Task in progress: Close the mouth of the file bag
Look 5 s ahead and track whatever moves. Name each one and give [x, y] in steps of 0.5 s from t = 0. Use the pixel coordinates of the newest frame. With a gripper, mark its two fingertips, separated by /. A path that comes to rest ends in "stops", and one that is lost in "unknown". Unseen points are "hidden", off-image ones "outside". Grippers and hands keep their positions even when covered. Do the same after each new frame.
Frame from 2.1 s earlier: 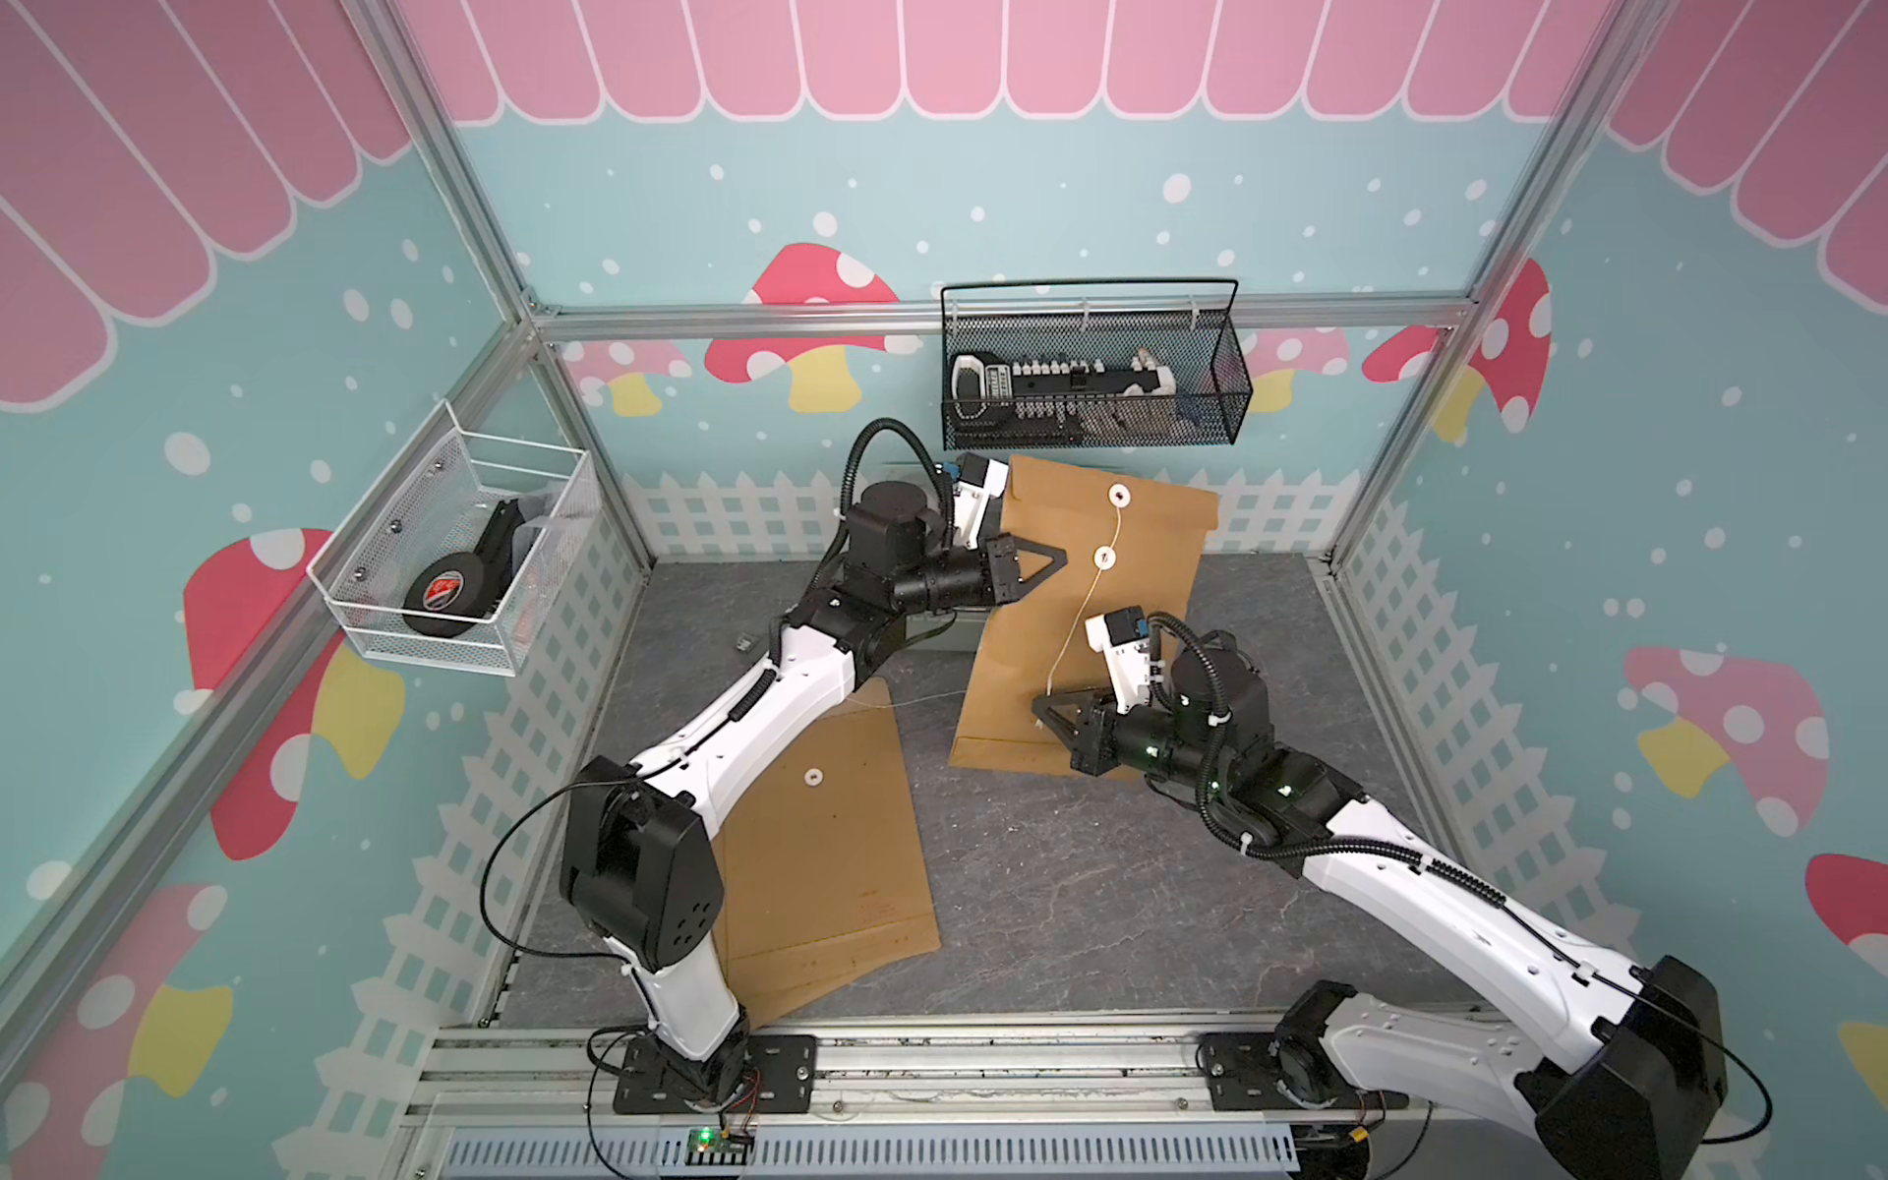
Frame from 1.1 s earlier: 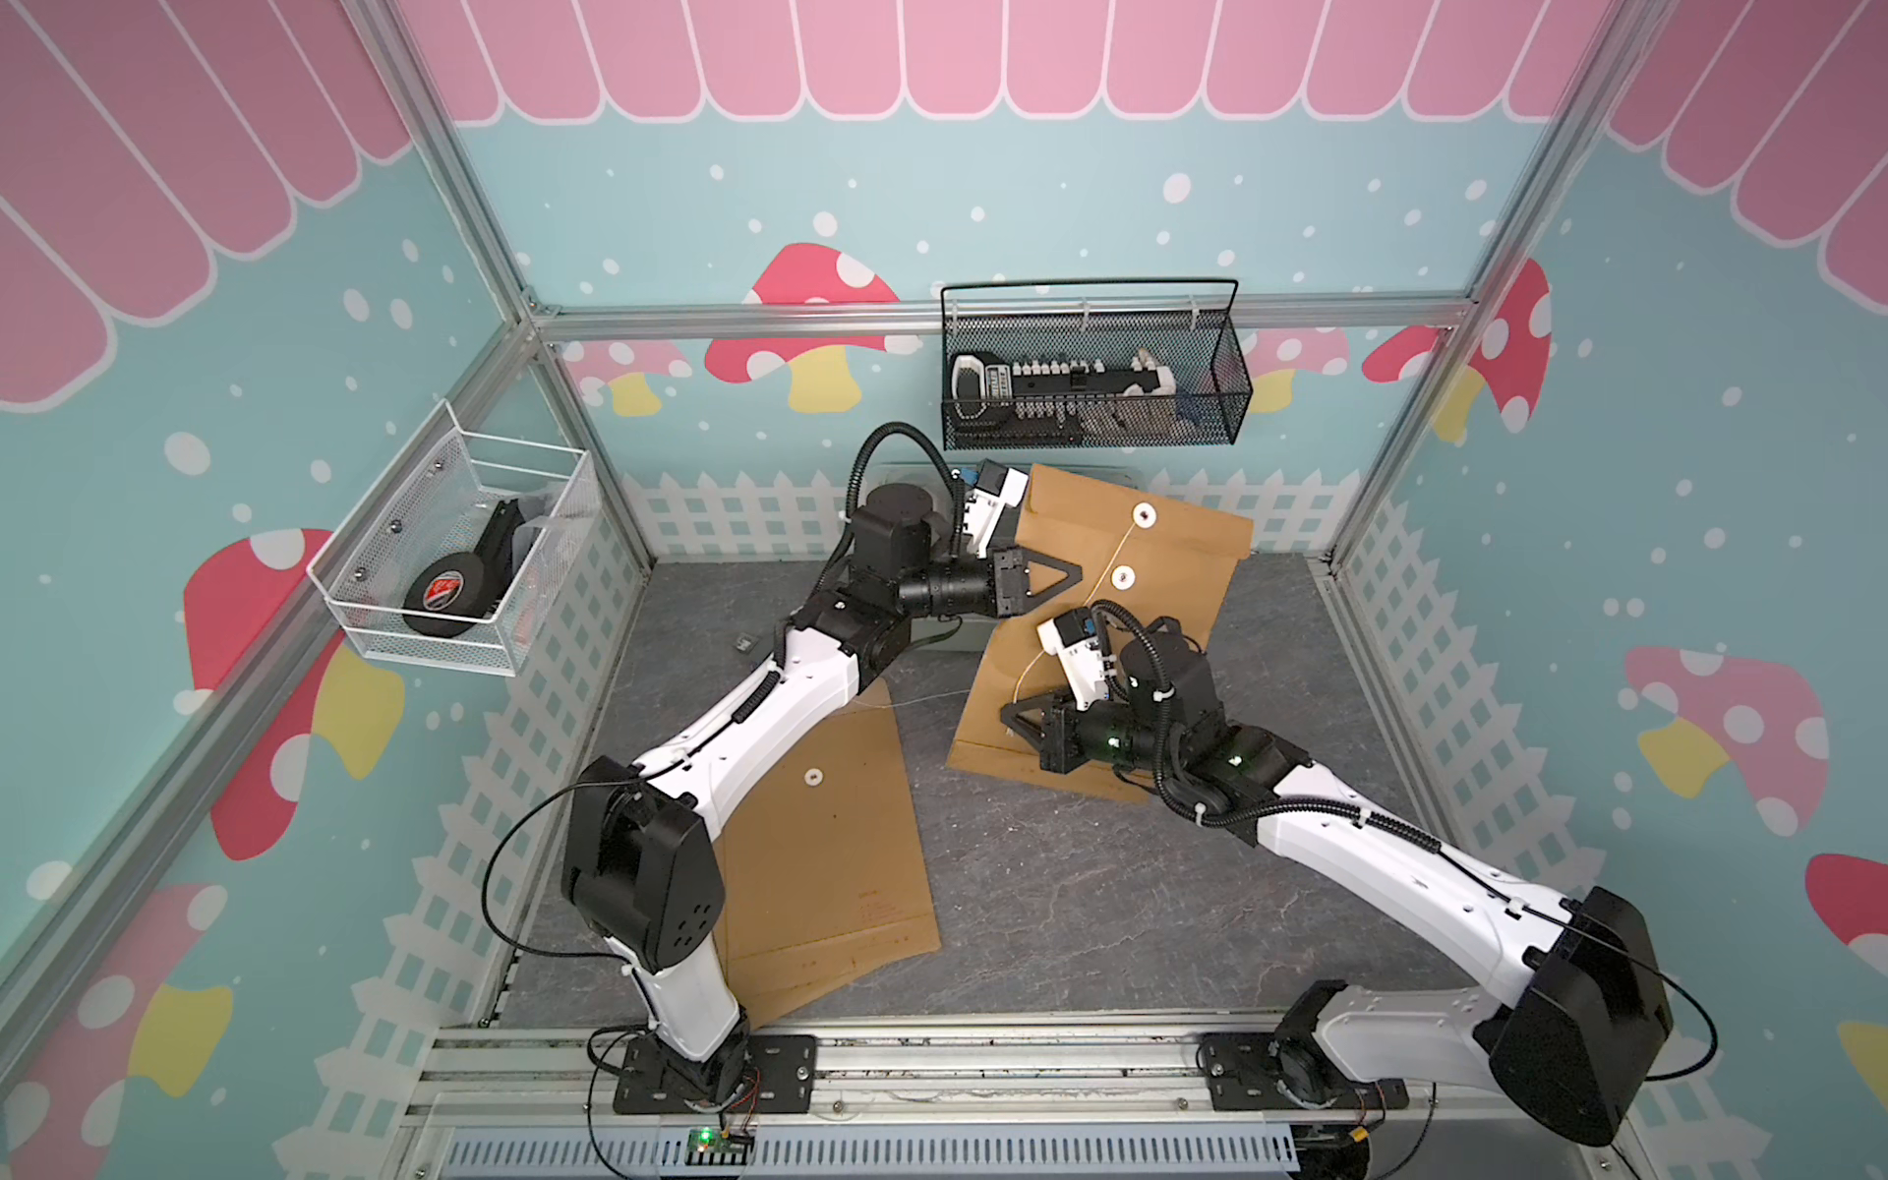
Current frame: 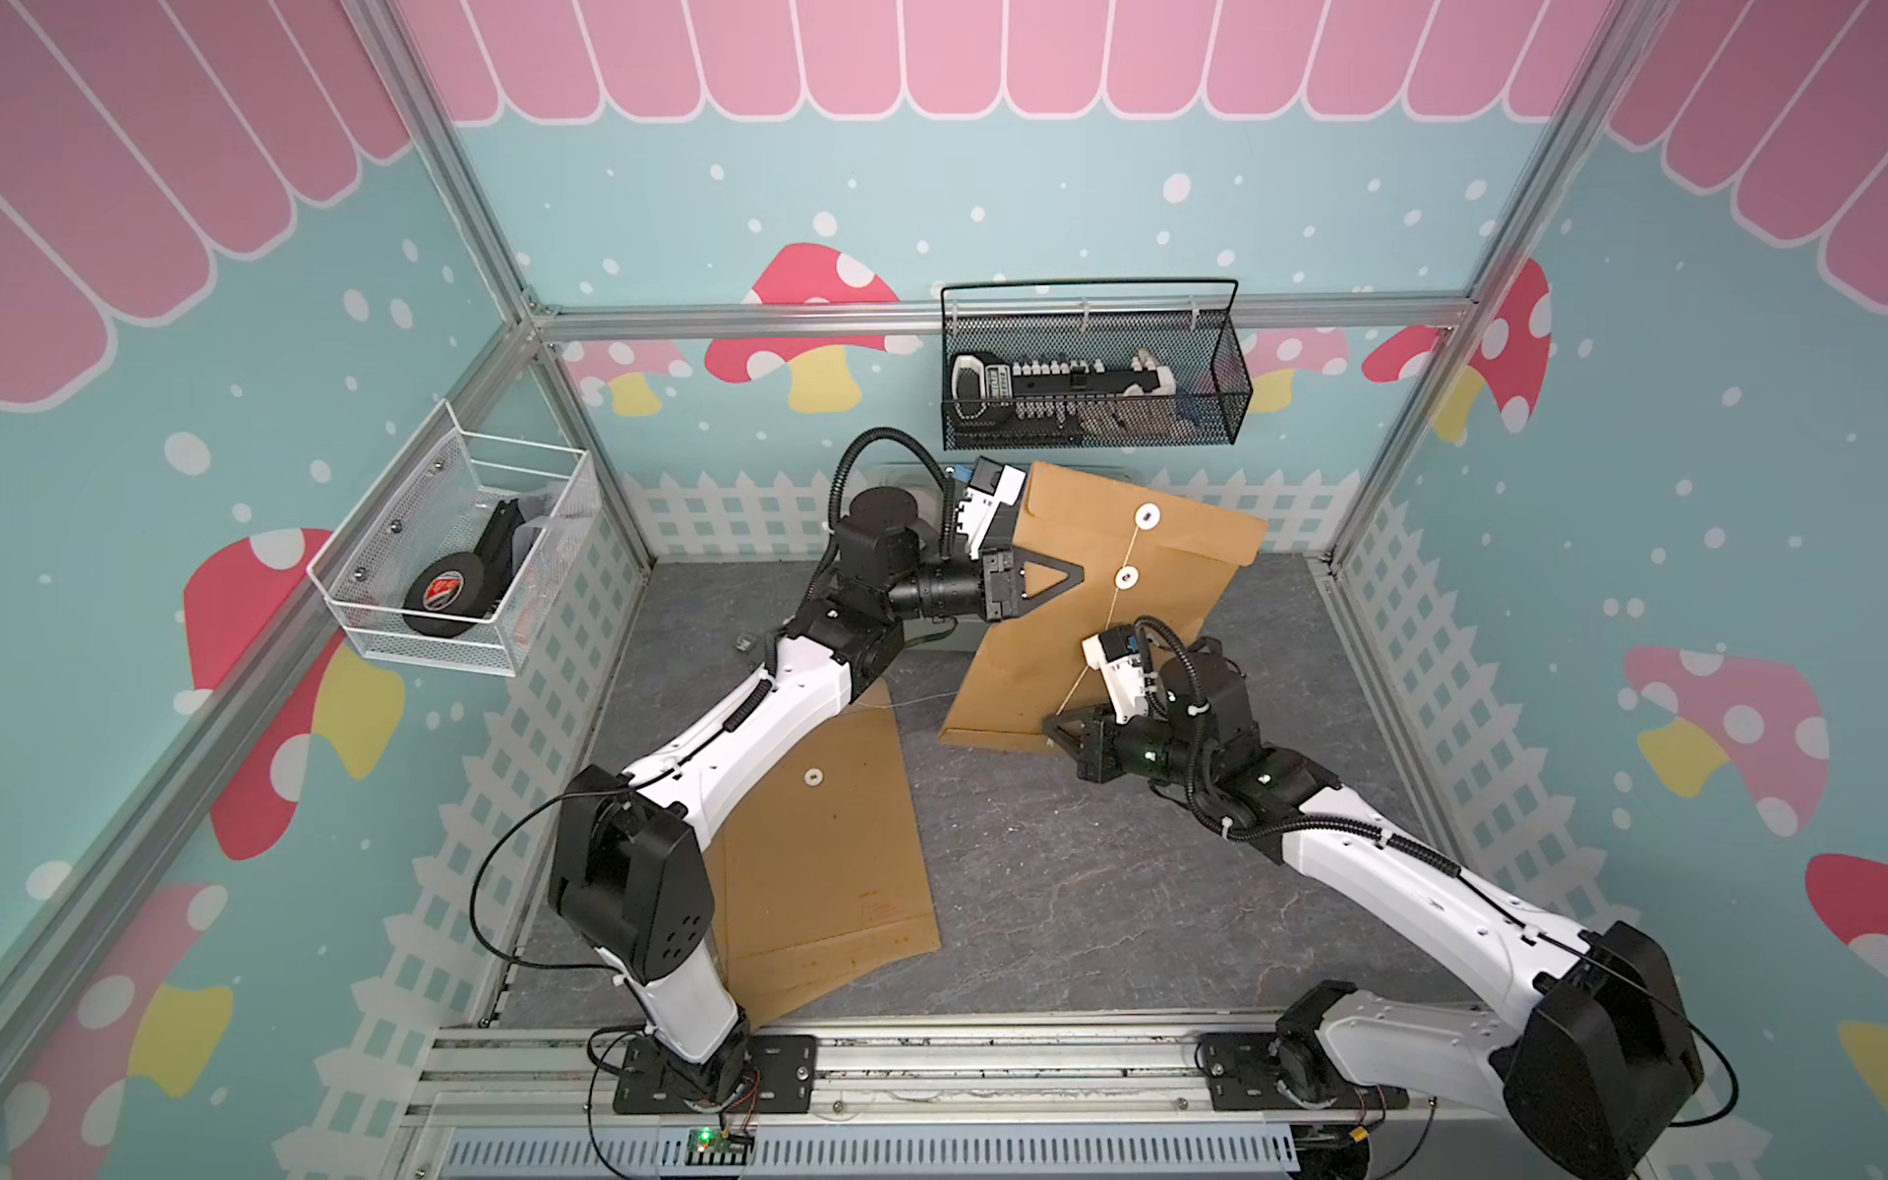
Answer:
brown string-tie file bag: [1100, 619] [1089, 614] [1080, 624] [1076, 638] [1074, 646] [1089, 681] [1109, 708] [1112, 722] [1100, 723] [1082, 713] [1068, 707]
robot's left gripper: [1081, 575]/[1082, 575] [1062, 560]/[1063, 560] [1052, 574]/[1053, 574] [1050, 583]/[1051, 583] [1052, 589]/[1053, 589] [1082, 627]/[1083, 627] [1100, 656]/[1101, 656] [1108, 674]/[1109, 674] [1103, 670]/[1104, 671] [1092, 662]/[1093, 662] [1080, 650]/[1081, 651]
robot's right gripper: [1044, 724]/[1045, 724] [1069, 721]/[1069, 721] [1144, 688]/[1145, 688] [1212, 641]/[1213, 641] [1253, 611]/[1255, 611] [1262, 544]/[1264, 543] [1248, 546]/[1250, 546] [1224, 550]/[1226, 550] [1158, 561]/[1159, 561] [1116, 585]/[1117, 584] [1085, 652]/[1085, 652]

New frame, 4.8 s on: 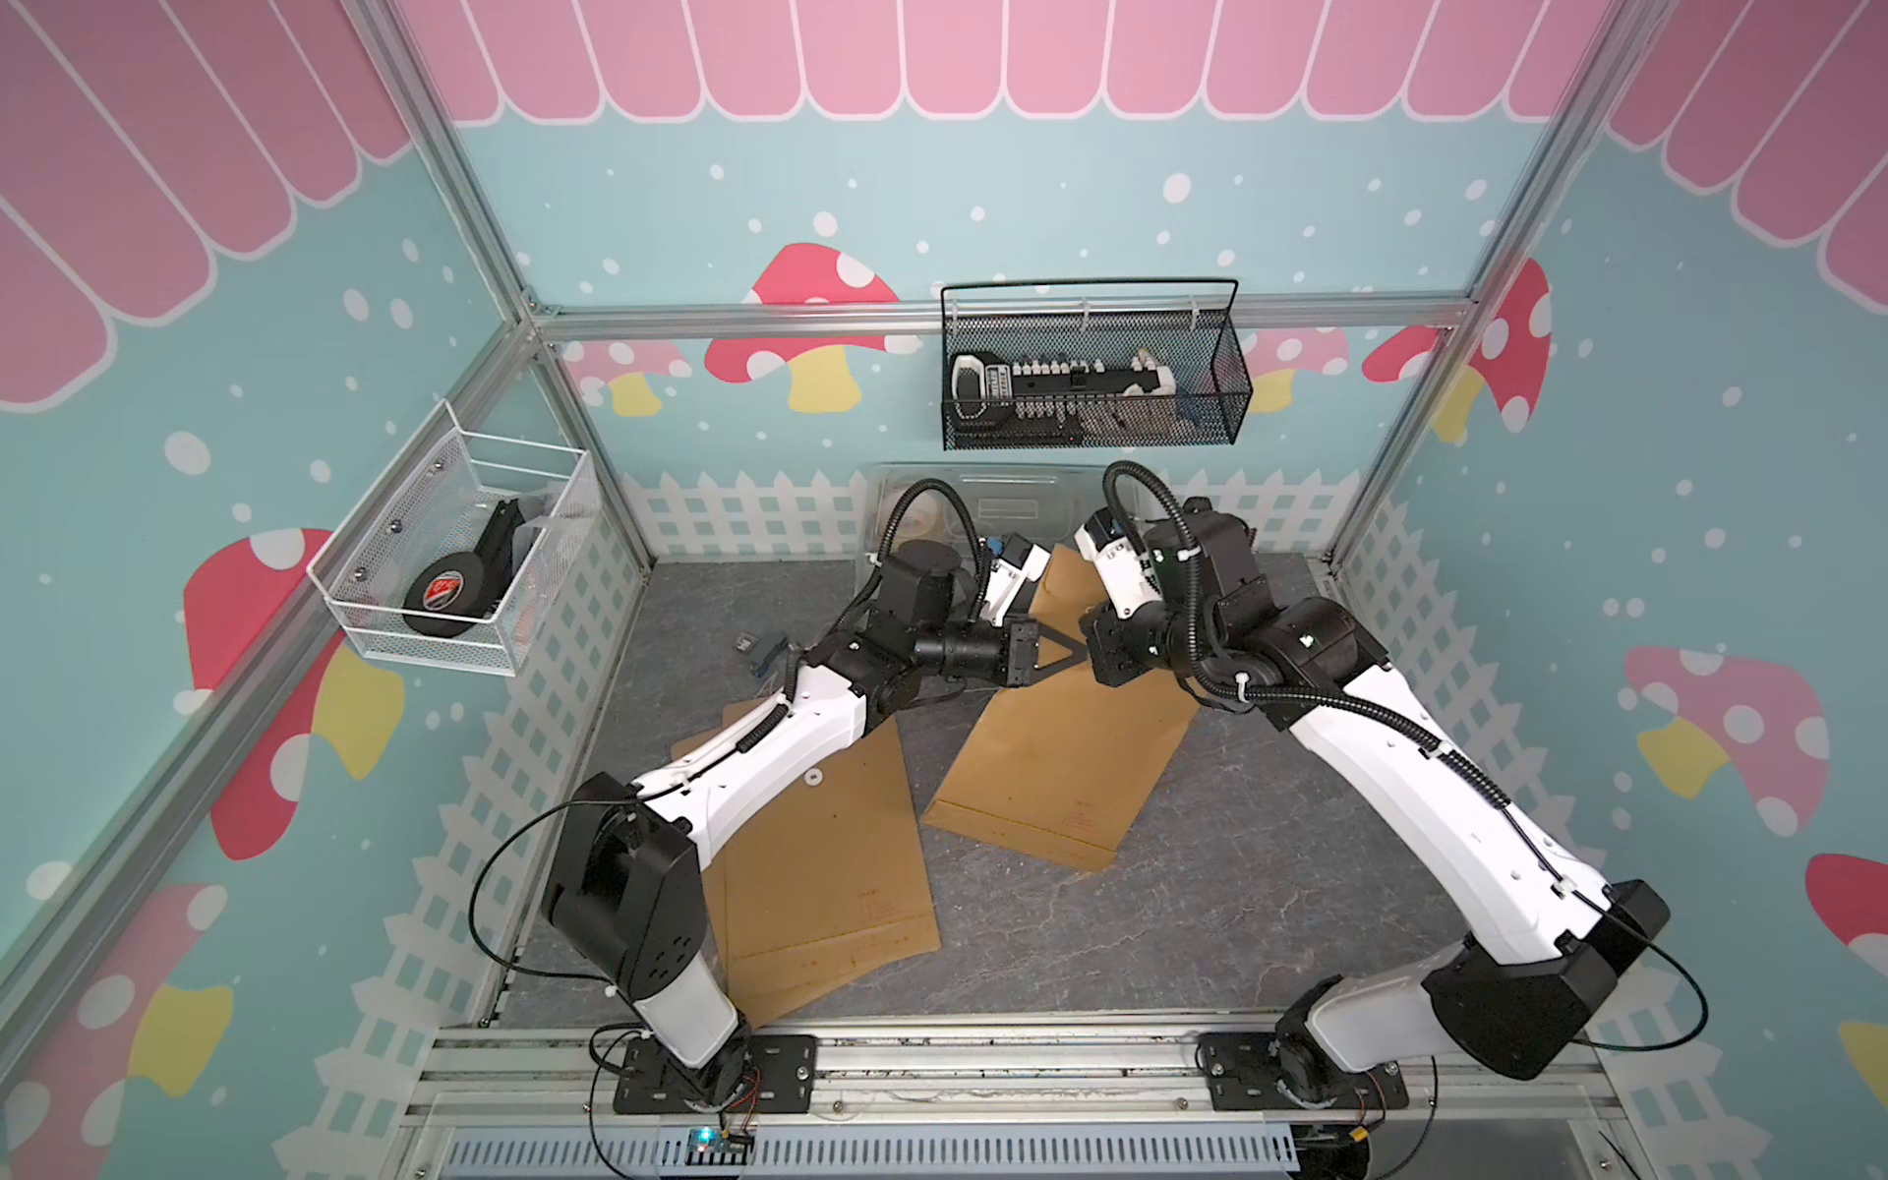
robot's right gripper: [1083, 623]/[1084, 623] [1104, 658]/[1105, 658] [1124, 667]/[1125, 666] [1134, 674]/[1135, 674] [1153, 662]/[1154, 662] [1175, 648]/[1176, 648] [1192, 633]/[1193, 633] [1186, 620]/[1187, 620] [1178, 639]/[1179, 639] [1203, 647]/[1204, 647] [1195, 648]/[1203, 648]

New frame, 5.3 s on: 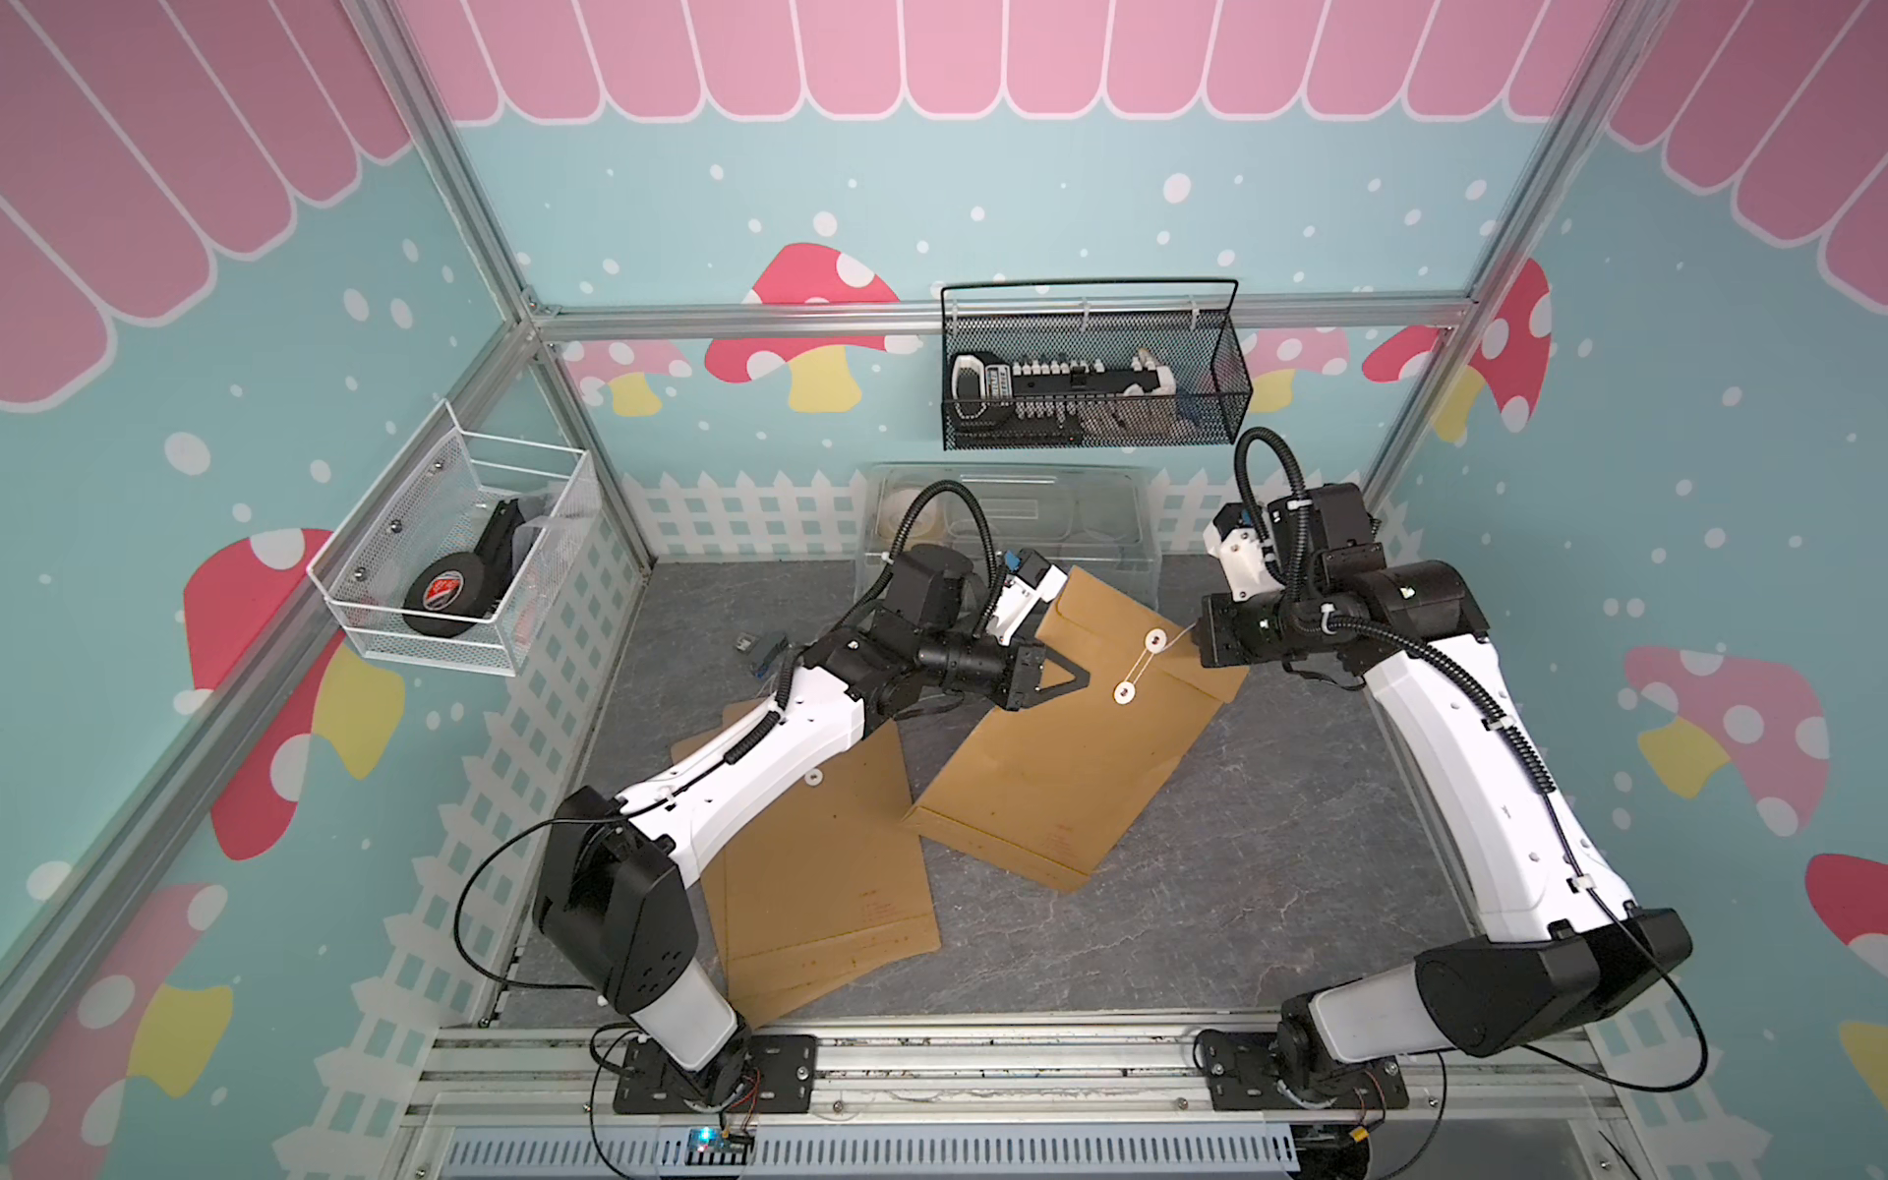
robot's right gripper: [1196, 635]/[1197, 635] [1194, 647]/[1195, 647] [1190, 648]/[1191, 648] [1185, 652]/[1197, 652] [1193, 663]/[1194, 663] [1192, 647]/[1193, 647] [1189, 636]/[1190, 636] [1191, 661]/[1192, 661] [1198, 629]/[1199, 629] [1187, 622]/[1188, 621] [1144, 617]/[1145, 617]

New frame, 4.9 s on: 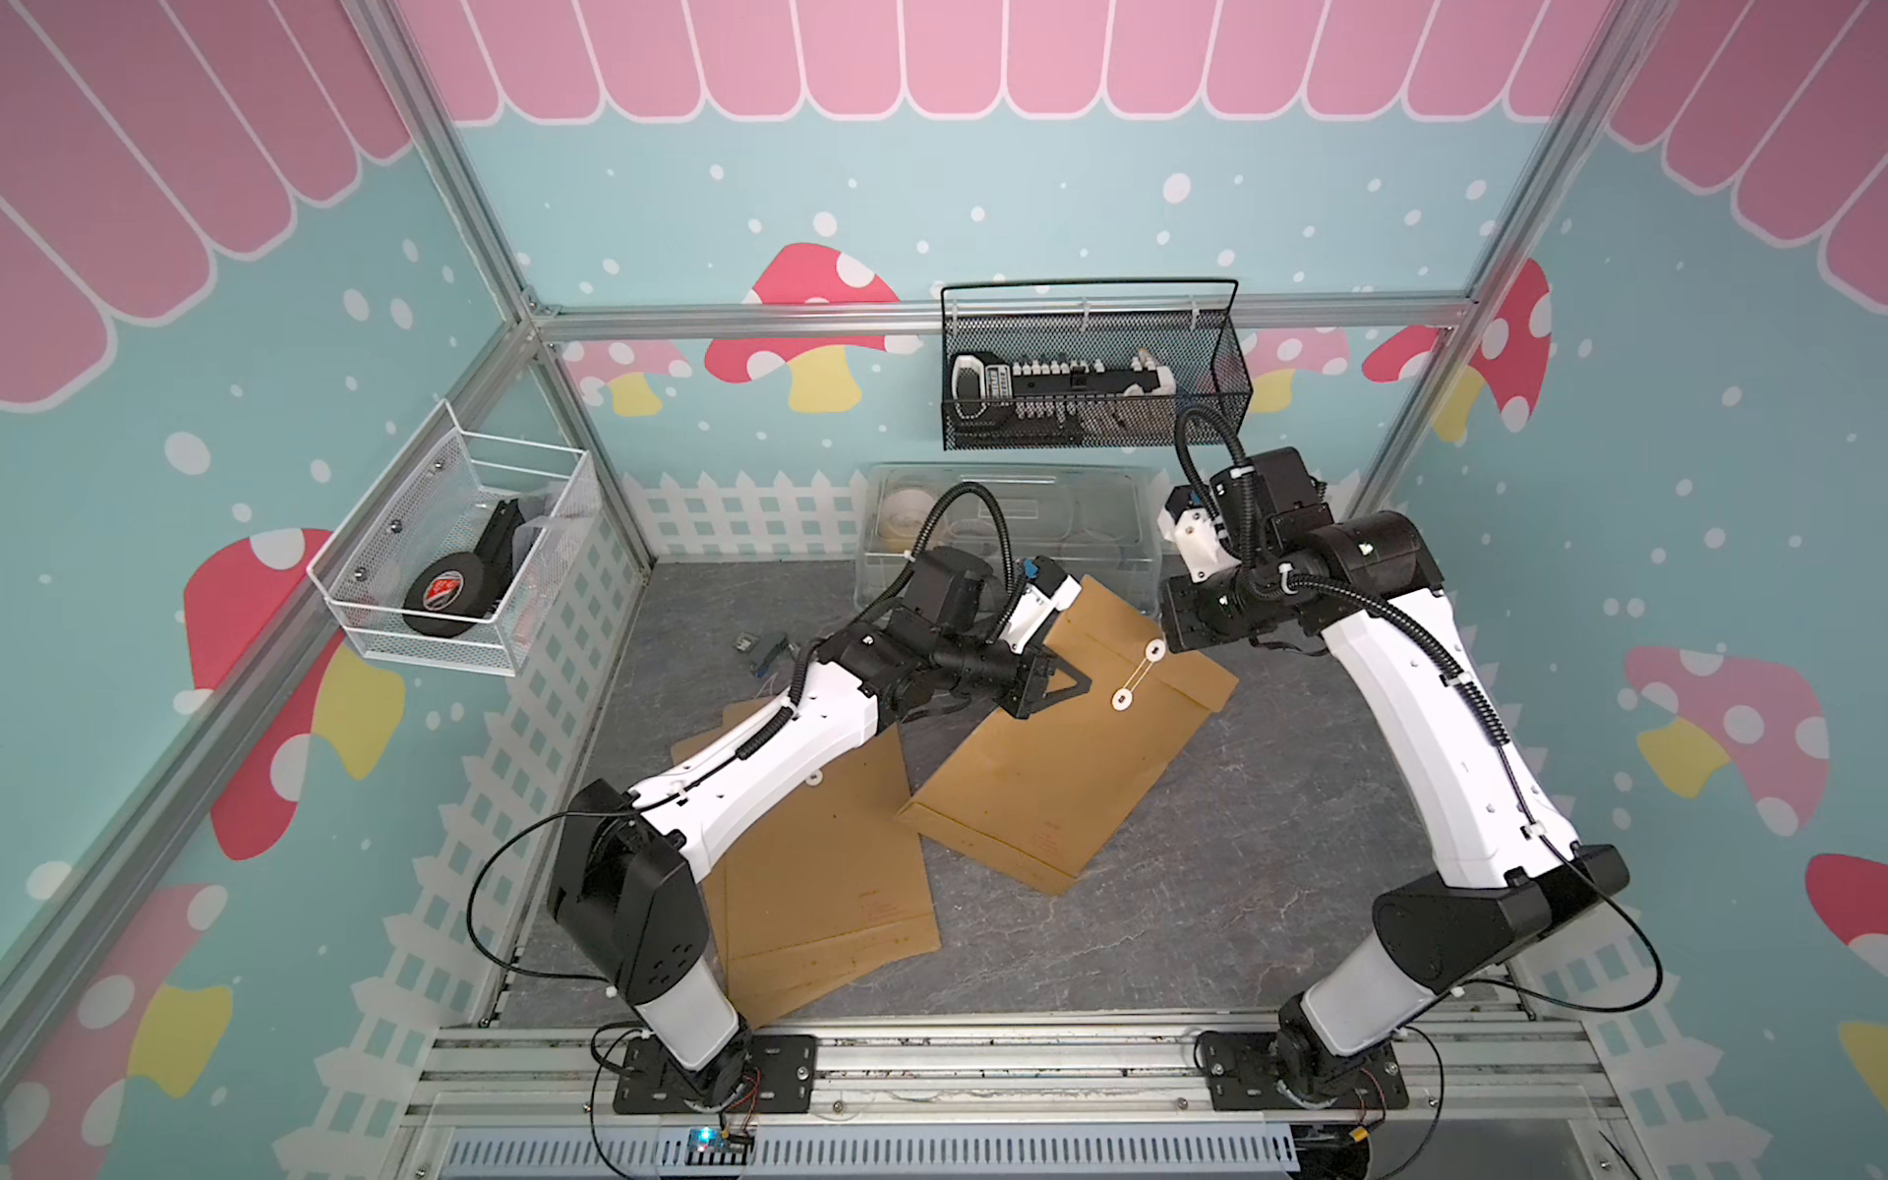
brown string-tie file bag: [1068, 735] [1065, 726] [1047, 690] [1059, 678] [1174, 761] [1232, 784] [1277, 802] stops
robot's left gripper: [1086, 685]/[1087, 686] [1085, 675]/[1087, 676] [1061, 639]/[1062, 640] [1064, 624]/[1066, 624] [1145, 689]/[1147, 689] [1220, 711]/[1243, 702] [1089, 724]/[1156, 720] [833, 709]/[904, 684] [795, 763]/[848, 733] [830, 803]/[851, 788] [842, 797]/[857, 784]
robot's right gripper: [1166, 624]/[1167, 624] [1123, 649]/[1124, 649] [1127, 665]/[1129, 664] [1151, 670]/[1163, 670] [1223, 644]/[1269, 651] [1253, 654]/[1310, 661] [1219, 678]/[1266, 686] [1052, 751]/[1082, 752] [918, 783]/[942, 784] [892, 787]/[906, 789] [878, 783]/[890, 784]

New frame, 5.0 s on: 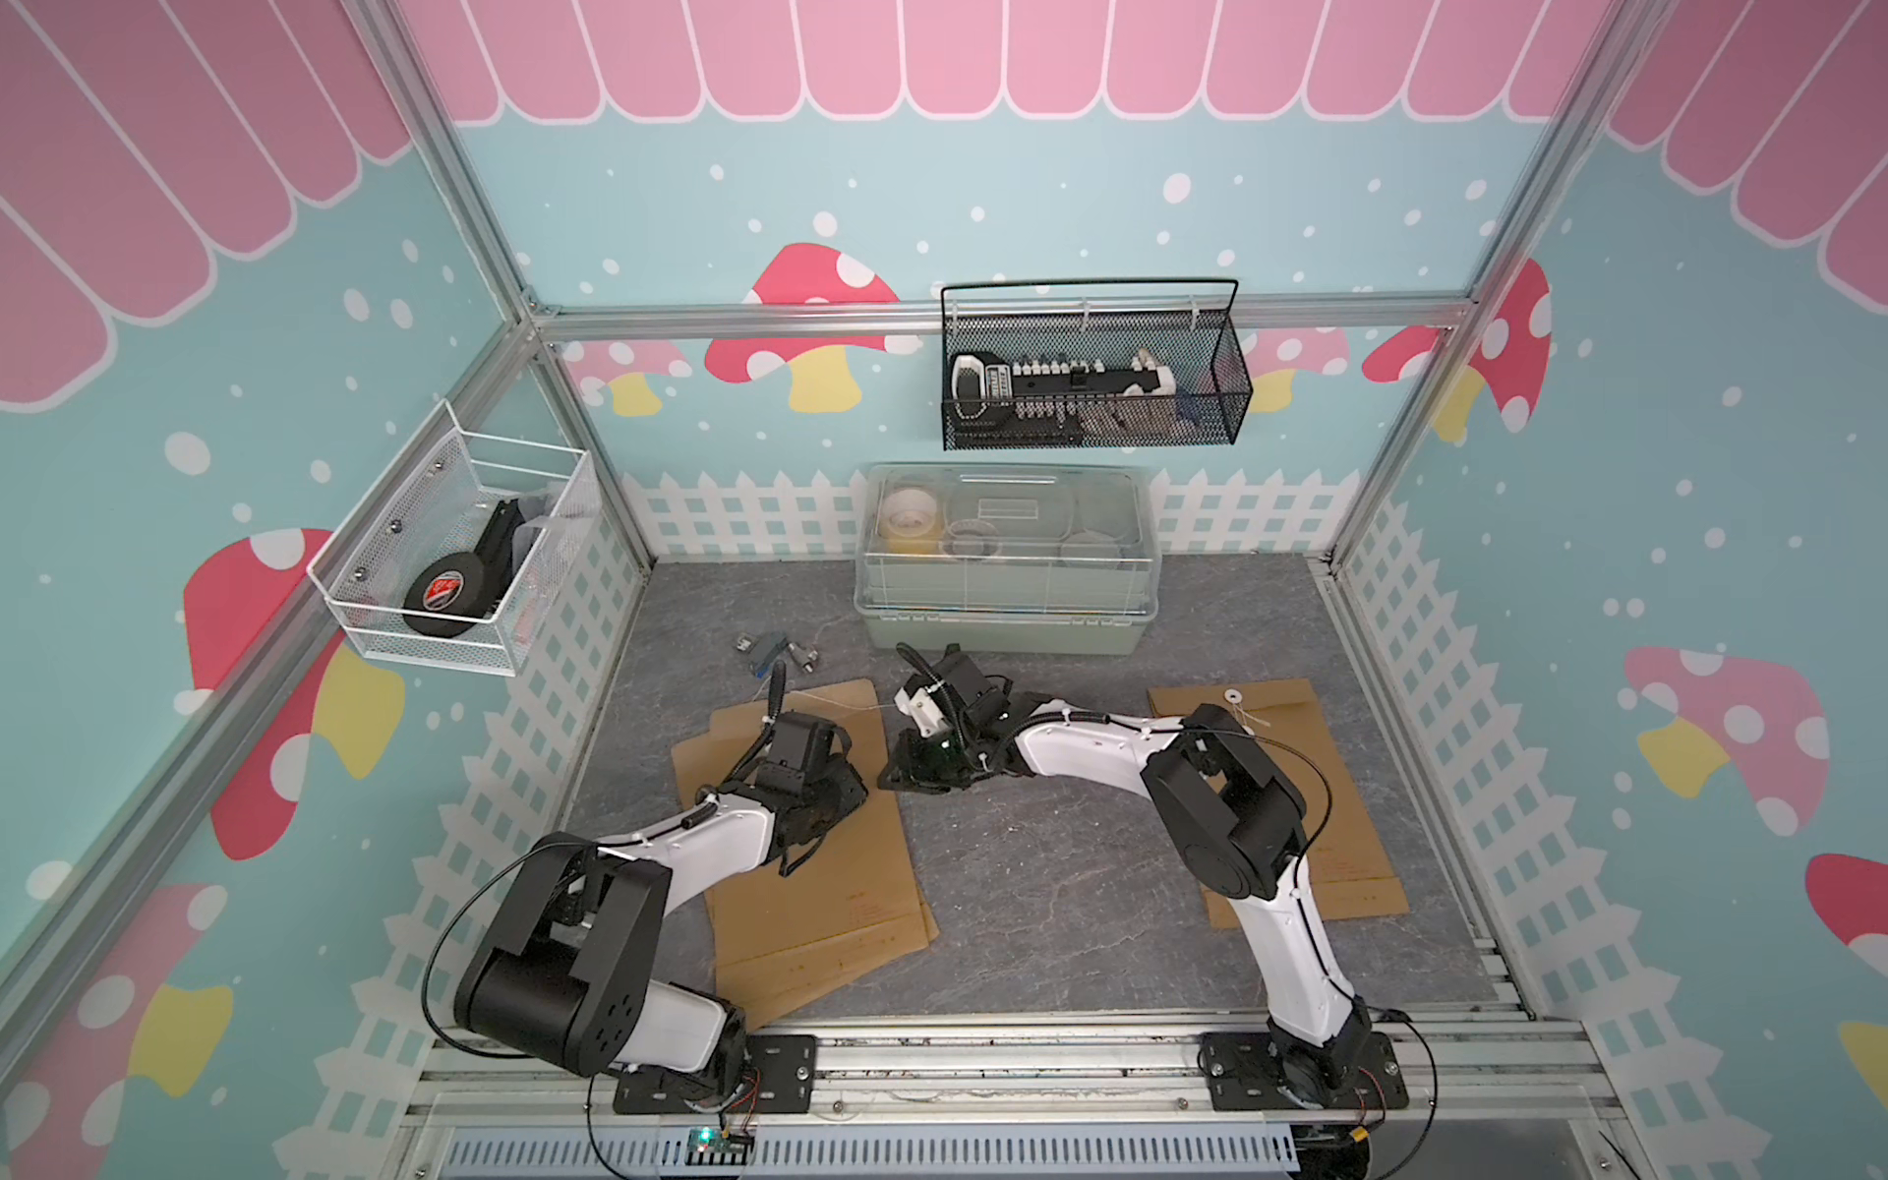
brown string-tie file bag: [811, 853] [822, 848] [895, 835] [960, 860] [968, 855] [1014, 773] [1024, 643] [1041, 605] [1035, 617] [1029, 607] [1019, 597]
robot's left gripper: [842, 797]/[857, 784] [851, 789]/[867, 777] [799, 705]/[834, 678] [859, 802]/[901, 777] [868, 796]/[907, 773] [846, 680]/[889, 661] [903, 586]/[938, 592] [944, 558]/[963, 573] [931, 542]/[950, 568] [971, 569]/[972, 571] [946, 542]/[947, 544]
robot's right gripper: [878, 783]/[890, 784] [880, 789]/[880, 790] [978, 754]/[978, 754] [1028, 809]/[1029, 810] [1021, 811]/[1021, 811] [1062, 738]/[1062, 737] [1092, 632]/[1092, 631] [1109, 613]/[1109, 612] [1110, 607]/[1110, 606] [1109, 601]/[1110, 600] [1148, 611]/[1161, 603]

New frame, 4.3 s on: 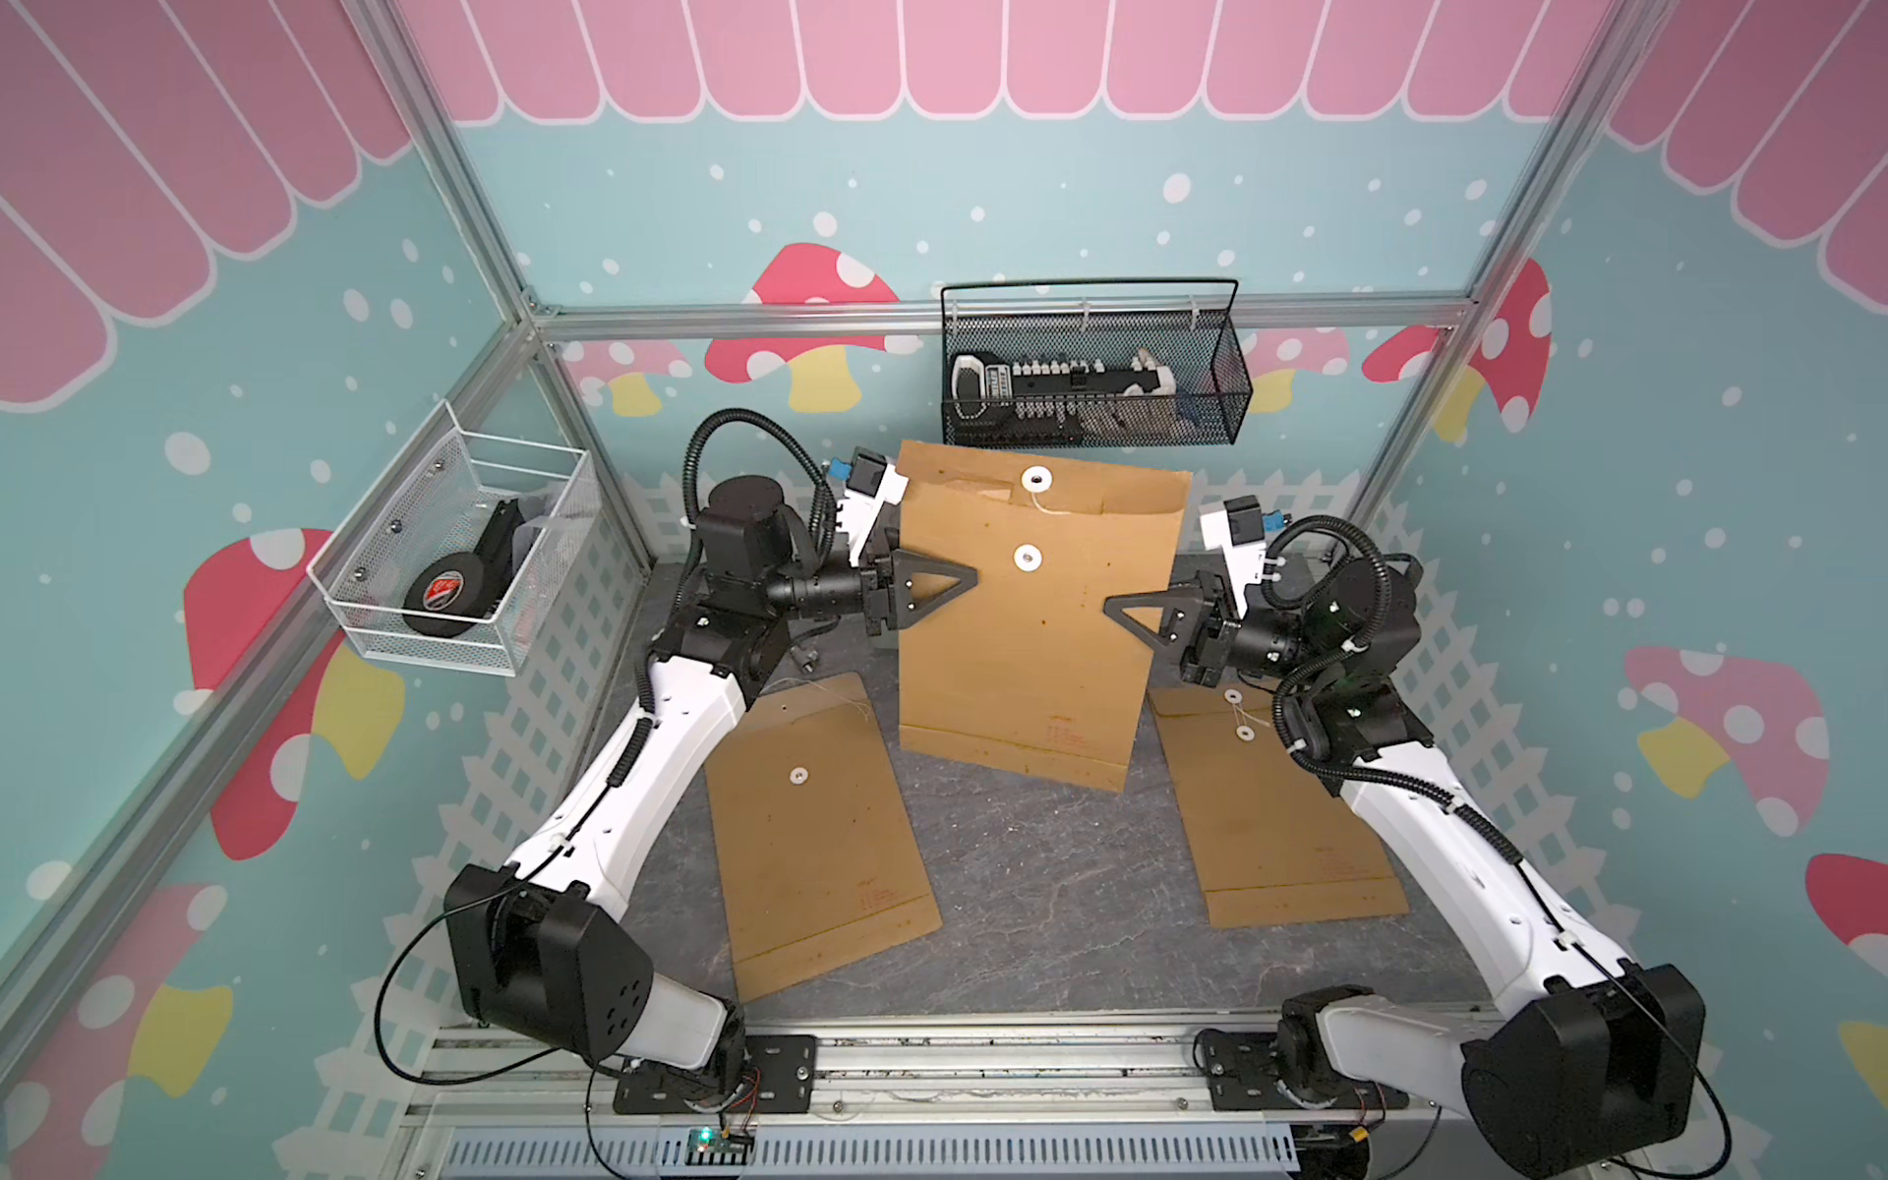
brown string-tie file bag: [1033, 611] [1022, 601] [1012, 590] [1023, 589] [1030, 588] [1004, 563] [994, 557] [1009, 571] [1024, 585] [1037, 591] [1048, 592]
robot's left gripper: [966, 563]/[974, 578] [956, 547]/[957, 549] [953, 547]/[954, 549] [985, 560]/[986, 562] [985, 558]/[986, 560] [964, 532]/[966, 534] [950, 509]/[952, 510] [966, 522]/[967, 522] [992, 544]/[994, 545] [1005, 556]/[1006, 557] [1019, 576]/[1020, 577]
robot's right gripper: [1107, 602]/[1107, 602] [1118, 606]/[1125, 596] [1175, 588]/[1201, 581] [1153, 564]/[1188, 556] [1164, 539]/[1192, 534] [1198, 543]/[1199, 543] [1181, 577]/[1182, 577] [1036, 663]/[1037, 662] [967, 697]/[968, 696] [938, 722]/[939, 721] [936, 733]/[937, 732]

